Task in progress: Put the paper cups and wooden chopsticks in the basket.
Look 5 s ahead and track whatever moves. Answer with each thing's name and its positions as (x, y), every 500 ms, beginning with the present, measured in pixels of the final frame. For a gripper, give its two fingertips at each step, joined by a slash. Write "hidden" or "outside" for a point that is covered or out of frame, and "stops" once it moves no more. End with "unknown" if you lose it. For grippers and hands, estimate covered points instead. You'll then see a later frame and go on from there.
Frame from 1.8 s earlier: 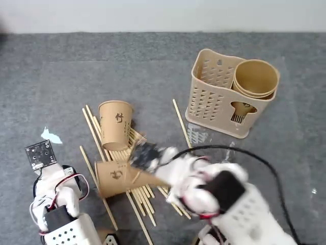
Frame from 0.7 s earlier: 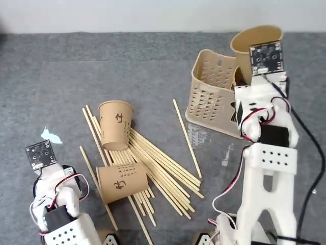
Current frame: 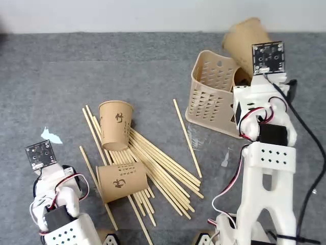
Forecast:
brown paper cup: (248, 47) (220, 55) (203, 55) (189, 54) (191, 52) (193, 50) stops
brown paper cup: (121, 182) (121, 182) (121, 182) (121, 182) (121, 182) (121, 182) (121, 182) (121, 182) (121, 186) (135, 162) (173, 111)
wooden chopstick: (99, 188) (99, 188) (99, 188) (99, 188) (99, 188) (99, 188) (99, 188) (99, 188) (94, 191) stops
right gripper: (244, 80)/(292, 82) (242, 90)/(289, 86) (243, 100)/(286, 94) (233, 115)/(269, 106) (183, 149)/(202, 130) (132, 182)/(135, 154) (121, 194)/(118, 163) (121, 195)/(117, 166) (122, 199)/(117, 171) (142, 178)/(143, 149) (181, 133)/(193, 109)

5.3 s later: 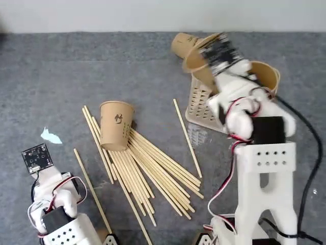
brown paper cup: (214, 63) (254, 52) (260, 55) (241, 52) (219, 65) (211, 71) (216, 70) stops
beige plastic basket: (231, 94) (231, 94) (231, 94) (231, 94) (231, 94) (231, 94) (231, 94) (231, 94) (228, 92) (225, 88) (224, 88)
stack of brown paper cups: (253, 89) (253, 89) (253, 89) (253, 89) (253, 89) (253, 89) (253, 89) (253, 89) (250, 85) (245, 81) (245, 80)
right gripper: (216, 91)/(239, 76) (242, 79)/(271, 74) (247, 80)/(279, 81) (245, 83)/(288, 88) (246, 85)/(287, 90) (253, 89)/(294, 92) (285, 104)/(316, 112) (292, 107)/(321, 119) (265, 104)/(290, 110) (240, 103)/(255, 104) (251, 101)/(263, 103)

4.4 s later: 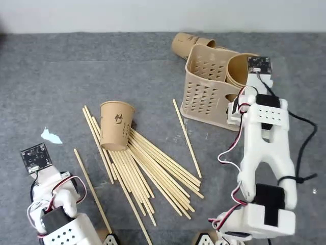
brown paper cup: (216, 70) (216, 70) (216, 70) (216, 70) (216, 70) (215, 70) (215, 70) (220, 74) (228, 95) (228, 105) (231, 105)
beige plastic basket: (225, 88) (224, 88) (224, 87) (190, 79) (159, 76) stops
stack of brown paper cups: (246, 81) (245, 80) (244, 80) (208, 73) (175, 69) stops
wooden chopstick: (187, 138) (187, 138) (187, 138) (176, 143) stops
right gripper: (238, 104)/(253, 104) (249, 102)/(262, 103) (260, 100)/(270, 102) (230, 92)/(238, 92) (205, 88)/(213, 87) (230, 75)/(242, 75) (226, 70)/(244, 69) (230, 70)/(248, 69) (252, 77)/(269, 76) (231, 74)/(250, 71) (221, 82)/(240, 81)

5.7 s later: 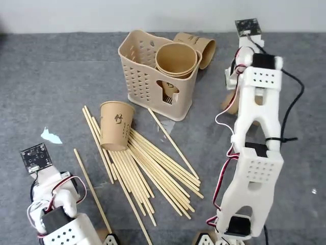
brown paper cup: (243, 106) (244, 108) (244, 109) (245, 109) (246, 109) (250, 107) (267, 111) (279, 121) (282, 130) (281, 131) (278, 128)
right gripper: (234, 95)/(255, 93) (234, 98)/(255, 92) (234, 99)/(254, 92) (236, 103)/(257, 95) (239, 106)/(259, 98) (230, 102)/(250, 93) (238, 109)/(257, 100) (261, 124)/(279, 116) (279, 135)/(296, 126) (280, 142)/(296, 128) (280, 137)/(291, 128)

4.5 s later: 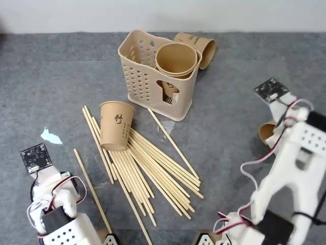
brown paper cup: (281, 131) (278, 128) (275, 126) (260, 106) (221, 68) (188, 55) (181, 53) (177, 58) (175, 62) (174, 62) (172, 61)
right gripper: (280, 142)/(296, 128) (280, 137)/(291, 128) (280, 133)/(285, 128) (273, 114)/(278, 110) (239, 75)/(245, 71) (208, 60)/(214, 57) (201, 55)/(207, 52) (201, 53)/(214, 48) (216, 67)/(233, 61) (220, 72)/(235, 68) (212, 66)/(226, 65)

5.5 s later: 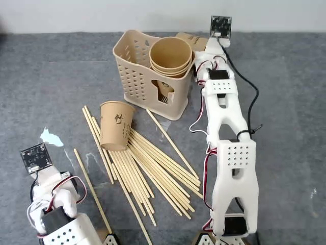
brown paper cup: (194, 50) (197, 47) (203, 48) (211, 51) (212, 51) (211, 51) (219, 52) (235, 45) (239, 24) (230, 1) (216, 5)
right gripper: (204, 60)/(218, 61) (201, 63)/(214, 63) (207, 63)/(219, 62) (214, 62)/(226, 60) (216, 61)/(231, 61) (206, 64)/(220, 62) (214, 65)/(222, 62) (230, 57)/(235, 55) (238, 40)/(243, 37) (235, 24)/(239, 19) (227, 29)/(230, 23)

